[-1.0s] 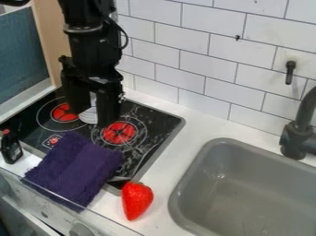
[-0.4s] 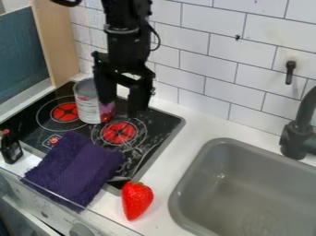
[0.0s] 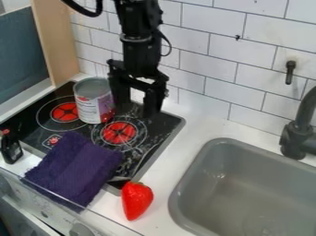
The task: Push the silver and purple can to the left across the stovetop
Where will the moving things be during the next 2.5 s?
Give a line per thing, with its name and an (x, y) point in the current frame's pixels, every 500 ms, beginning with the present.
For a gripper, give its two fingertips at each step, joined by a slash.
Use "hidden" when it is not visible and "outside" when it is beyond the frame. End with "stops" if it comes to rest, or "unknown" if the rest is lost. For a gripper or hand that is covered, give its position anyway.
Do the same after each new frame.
silver and purple can: (94, 101) (93, 100) (85, 98) (73, 95) (64, 93) (56, 92)
black robot gripper: (122, 107)/(150, 118) (121, 102)/(149, 110) (108, 97)/(134, 103) (93, 94)/(120, 100) (79, 91)/(107, 95) (67, 88)/(97, 91)

